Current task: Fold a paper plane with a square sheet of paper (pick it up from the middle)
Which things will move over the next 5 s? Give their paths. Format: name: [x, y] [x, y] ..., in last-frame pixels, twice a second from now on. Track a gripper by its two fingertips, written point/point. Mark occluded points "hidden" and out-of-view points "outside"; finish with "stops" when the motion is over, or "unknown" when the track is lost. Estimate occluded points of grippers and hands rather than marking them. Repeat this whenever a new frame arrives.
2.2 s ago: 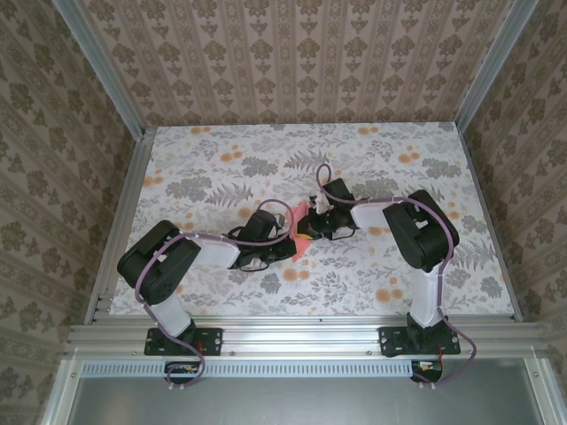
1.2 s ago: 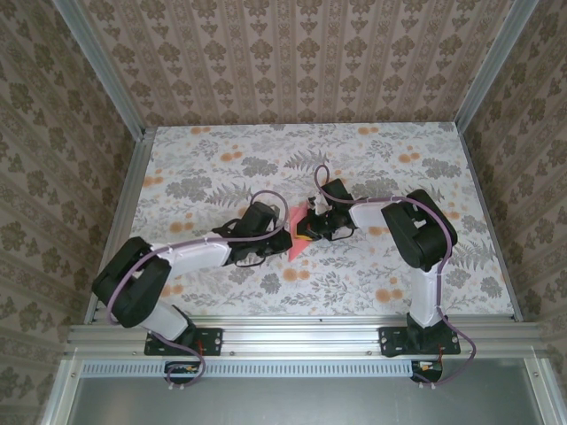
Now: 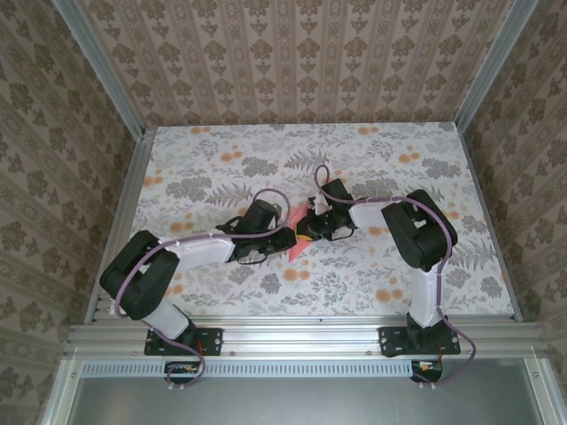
robot's left gripper: [288, 242]/[294, 240] [288, 248]/[292, 246] [290, 247]/[290, 247] [288, 249]/[288, 249] [289, 248]/[289, 248] [286, 245]/[288, 244] [292, 249]/[293, 249] [293, 249]/[293, 249] [291, 252]/[291, 252] stops

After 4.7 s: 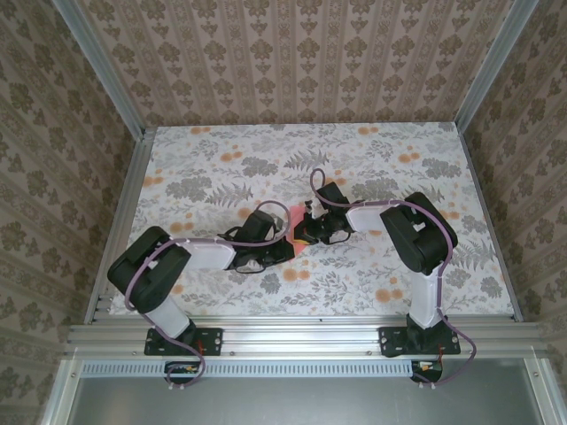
robot's left gripper: [292, 254]/[293, 254] [291, 256]/[292, 256] [288, 259]/[290, 258] [279, 266]/[281, 265] [287, 247]/[288, 247] [294, 247]/[295, 247] [295, 249]/[295, 249] stops
robot's right gripper: [294, 239]/[294, 239] [294, 239]/[294, 239] [294, 239]/[294, 239] [294, 239]/[295, 240] [294, 239]/[294, 239] [294, 238]/[295, 239] [295, 237]/[296, 238] [297, 230]/[299, 231] [299, 236]/[300, 237] [299, 231]/[300, 231] [302, 221]/[303, 222]

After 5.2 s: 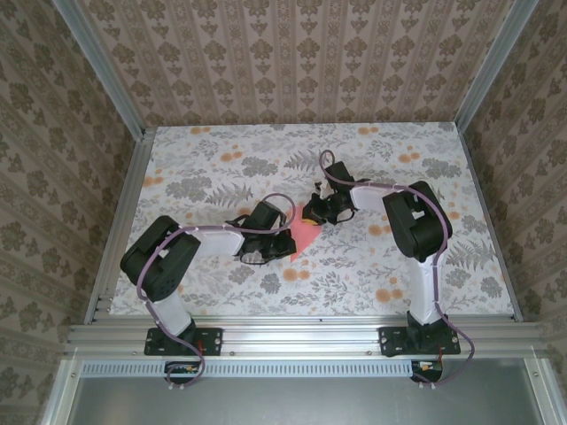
robot's left gripper: [293, 252]/[294, 252] [294, 252]/[295, 252] [295, 252]/[295, 252] [295, 252]/[296, 252] [291, 258]/[295, 257] [278, 243]/[282, 242] [288, 241]/[293, 240] [294, 244]/[297, 244] [293, 247]/[295, 247] stops
robot's right gripper: [303, 219]/[304, 220] [306, 213]/[307, 213] [306, 208]/[308, 209] [315, 198]/[317, 199] [319, 190]/[321, 191] [301, 228]/[303, 229] [301, 227]/[305, 230] [323, 236]/[330, 240] [322, 239]/[329, 244] [319, 238]/[326, 244] [314, 234]/[321, 239]

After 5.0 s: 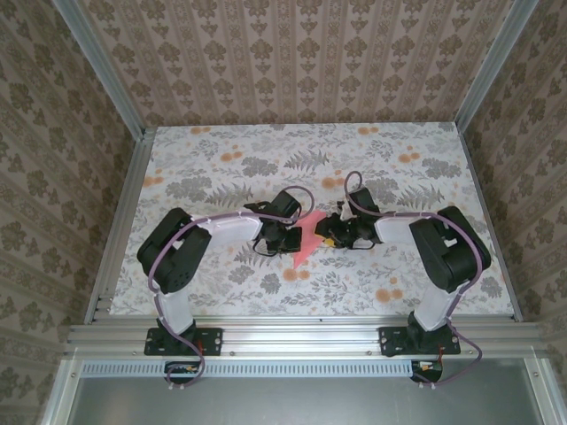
pink folded paper: [308, 235] [311, 234] [313, 233] [323, 234] [335, 236] [347, 237] [324, 254] [310, 260] stops
robot's left gripper: [295, 250]/[296, 250] [300, 250]/[300, 250] [295, 252]/[298, 251] [273, 235]/[279, 234] [242, 238]/[255, 234] [222, 245]/[239, 237] [217, 247]/[235, 239] [221, 250]/[240, 241] [244, 253]/[264, 246] [268, 252]/[288, 247] [273, 259]/[295, 253]
robot's right gripper: [314, 234]/[320, 239] [307, 230]/[312, 234] [311, 235]/[312, 235] [328, 226]/[329, 226] [351, 218]/[351, 218] [342, 229]/[342, 229] [316, 248]/[319, 246] [294, 260]/[311, 251] [318, 269]/[327, 261] [317, 266]/[318, 265] [321, 263]/[323, 263]

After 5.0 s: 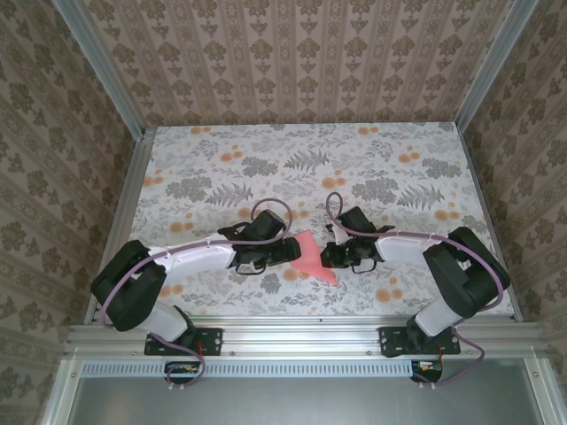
pink folded paper: [309, 257] [309, 256] [309, 256] [309, 255] [306, 252] [301, 249] stops
robot's left gripper: [273, 259]/[295, 253] [284, 264]/[301, 256] [289, 266]/[301, 257] [293, 259]/[298, 255] [289, 253]/[289, 253] [284, 250]/[285, 250] [284, 250]/[285, 250] [285, 250]/[285, 250] [285, 250]/[286, 249] [278, 252]/[289, 243] [271, 250]/[284, 239]
robot's right gripper: [321, 263]/[323, 263] [320, 261]/[322, 261] [320, 261]/[322, 261] [319, 261]/[322, 261] [316, 251]/[323, 251] [304, 269]/[313, 259] [300, 277]/[306, 264] [299, 270]/[304, 261] [300, 265]/[301, 263] [300, 264]/[300, 264] [304, 255]/[304, 254]

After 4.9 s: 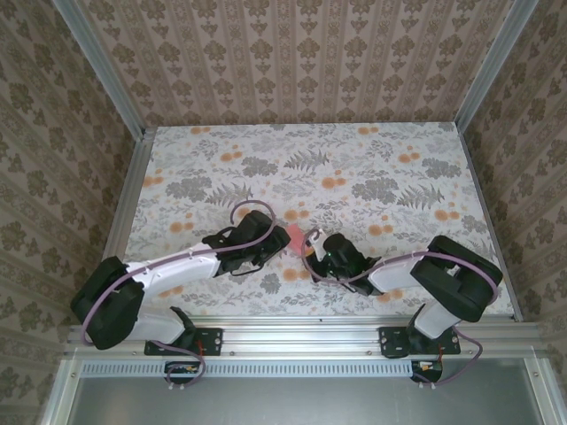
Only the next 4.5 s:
pink folded paper: [302, 245] [302, 243] [304, 240] [307, 241] [310, 239] [310, 239] [309, 238] [309, 236] [307, 241] [302, 242]
robot's left gripper: [272, 250]/[285, 239] [271, 251]/[284, 241] [279, 252]/[293, 243] [294, 243]/[306, 235] [297, 240]/[306, 233] [299, 239]/[307, 233] [300, 238]/[306, 233] [302, 236]/[307, 232] [299, 238]/[306, 232] [279, 242]/[289, 233]
robot's right gripper: [304, 257]/[304, 257] [305, 256]/[305, 255] [307, 252]/[307, 252] [307, 252]/[307, 252] [308, 252]/[311, 252] [307, 255]/[316, 250] [309, 261]/[320, 249] [313, 253]/[318, 248] [314, 253]/[314, 252] [310, 256]/[310, 256]

